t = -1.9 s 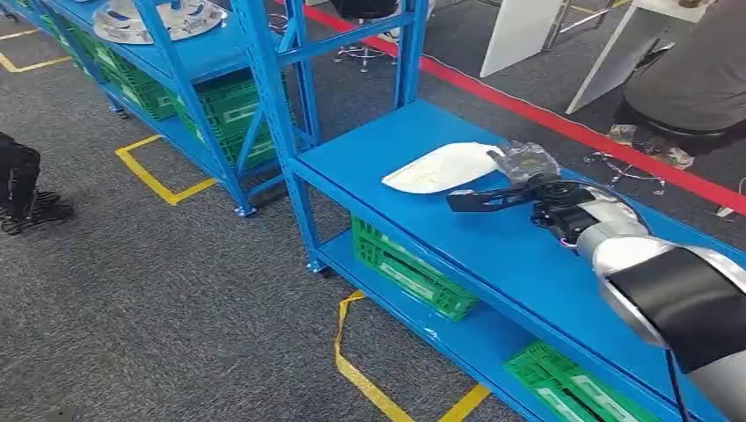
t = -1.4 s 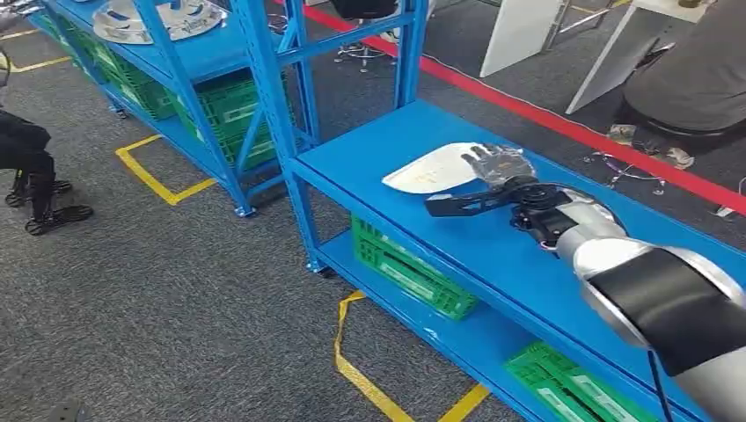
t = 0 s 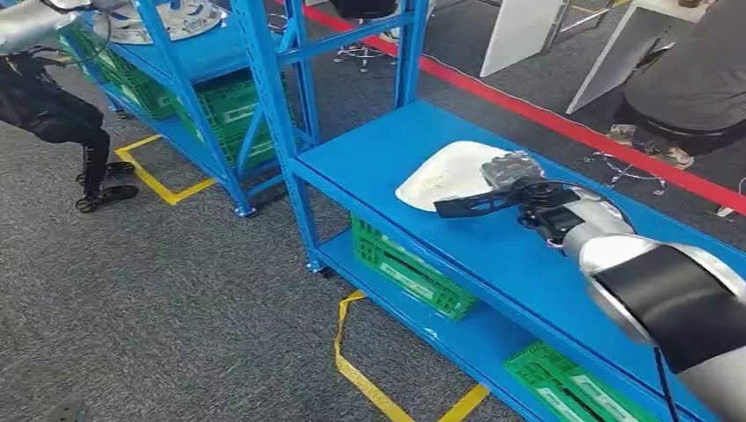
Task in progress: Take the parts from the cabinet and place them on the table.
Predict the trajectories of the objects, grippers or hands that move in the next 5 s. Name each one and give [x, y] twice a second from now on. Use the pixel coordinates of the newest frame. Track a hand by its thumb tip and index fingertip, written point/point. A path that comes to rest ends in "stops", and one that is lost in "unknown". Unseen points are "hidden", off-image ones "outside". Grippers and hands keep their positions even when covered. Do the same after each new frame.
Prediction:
silver hubcap: [159, 19] [159, 19] [159, 19] [159, 19] [159, 19] [160, 19] [162, 19] [164, 20] [166, 21] [170, 22] [175, 27]
right robot hand: [480, 187]/[483, 168] [483, 187]/[490, 161] [484, 181]/[487, 152] [479, 181]/[483, 150] [446, 184]/[442, 154] [438, 188]/[429, 160] [454, 187]/[447, 162] [469, 187]/[465, 165] [484, 185]/[481, 164] [490, 184]/[487, 163] [492, 184]/[491, 165]
left robot hand: [120, 11]/[133, 2] [118, 13]/[132, 4] [112, 8]/[126, 1] [85, 5]/[99, 0] [85, 5]/[99, 0] [118, 16]/[136, 8] [123, 22]/[140, 13] [127, 27]/[144, 19] [131, 29]/[148, 21] [135, 31]/[151, 23] [137, 37]/[153, 28]

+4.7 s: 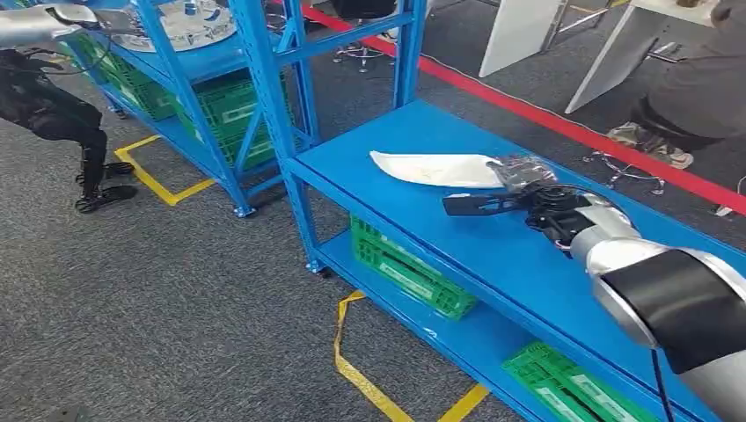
white curved plastic panel: [444, 170] [447, 164] [448, 155] [446, 140] [438, 120] [432, 90] [420, 63] [364, 33] [373, 16] [366, 16] [366, 16]
silver hubcap: [173, 23] [177, 29] [178, 33] [173, 34] [170, 40] [169, 48] [169, 48] [169, 48] [168, 49] stops
right robot hand: [491, 184]/[488, 163] [494, 184]/[493, 166] [494, 180]/[496, 163] [491, 169]/[498, 152] [483, 153]/[495, 137] [473, 130]/[491, 117] [458, 112]/[479, 101] [417, 84]/[438, 64] [411, 55]/[436, 35] [404, 55]/[430, 36] [404, 54]/[433, 39]
left robot hand: [136, 33]/[153, 24] [138, 40]/[153, 31] [139, 44]/[153, 35] outside outside outside [115, 20]/[136, 11] [126, 55]/[148, 45] [124, 54]/[146, 45] [109, 40]/[126, 32] [91, 22]/[105, 14]

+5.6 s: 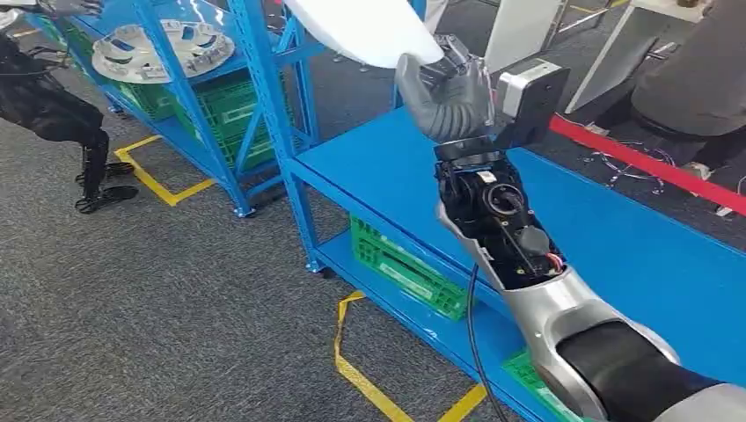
white curved plastic panel: [356, 17] [332, 21] [324, 26] [322, 30] [316, 30] [313, 32] [314, 35] [315, 38] [315, 39] stops
silver hubcap: [162, 51] [162, 51] [171, 50] [177, 52] [202, 49] [231, 45] [258, 43] [280, 41] hidden hidden hidden
right robot hand: [407, 55]/[437, 40] [395, 59]/[425, 43] [391, 67]/[420, 49] [394, 73]/[423, 55] [391, 72]/[422, 54] [393, 75]/[423, 57] [399, 80]/[429, 62] [405, 86]/[434, 67] [406, 88]/[435, 69] [408, 91]/[436, 71] [412, 93]/[442, 74]
left robot hand: [85, 15]/[103, 7] [99, 26]/[120, 17] [118, 34]/[141, 26] [126, 43]/[149, 36] [159, 51]/[182, 42] outside outside outside outside outside outside

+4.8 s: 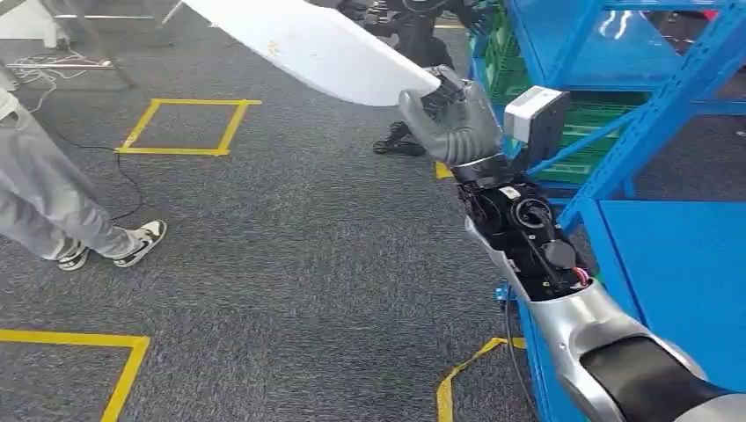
white curved plastic panel: [310, 42] [326, 49] [315, 49] [301, 40] [296, 44] [292, 48] [302, 46] [315, 41] [319, 41] stops
right robot hand: [407, 91]/[436, 72] [421, 97]/[450, 77] [416, 97]/[444, 76] [415, 93]/[444, 71] [410, 95]/[439, 73] [405, 96]/[435, 74] [410, 94]/[439, 72] [417, 91]/[447, 69] stops

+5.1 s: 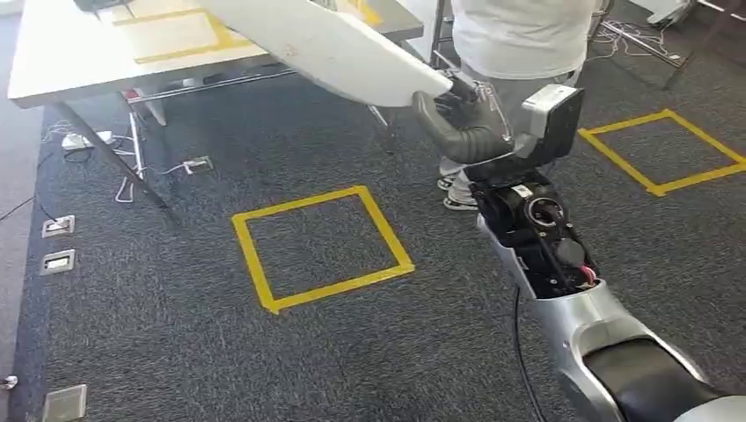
white curved plastic panel: [321, 44] [321, 41] [326, 38] [319, 41] [323, 36] [317, 37] [313, 41] [333, 46] [338, 48] stops
right robot hand: [418, 93]/[448, 72] [415, 89]/[444, 68] [417, 85]/[445, 64] [413, 90]/[442, 70] [414, 84]/[443, 65] [410, 84]/[440, 65] [409, 89]/[439, 69] [427, 92]/[456, 73] [433, 95]/[462, 75] stops

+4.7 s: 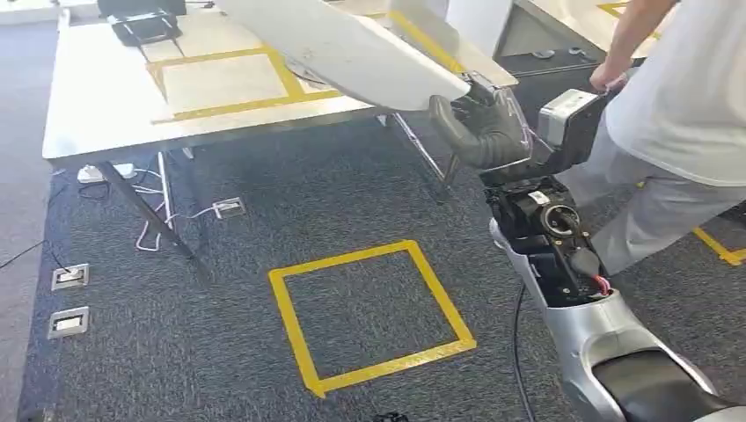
human hand on the right: [601, 77]/[596, 85] [607, 87]/[601, 96] [613, 97]/[606, 108] [619, 107]/[611, 119] [634, 126]/[625, 138] [650, 145]/[639, 157] [666, 163]/[653, 176] [673, 173]/[659, 185] [709, 189]/[694, 203] [722, 204]/[710, 216] [735, 222]/[726, 232]
human hand on the left: outside outside outside [164, 5]/[157, 9] [163, 8]/[156, 13] [162, 11]/[154, 17] [161, 14]/[153, 21] [146, 20]/[136, 28] [170, 20]/[161, 28] [175, 26]/[165, 34] [179, 32]/[169, 40]

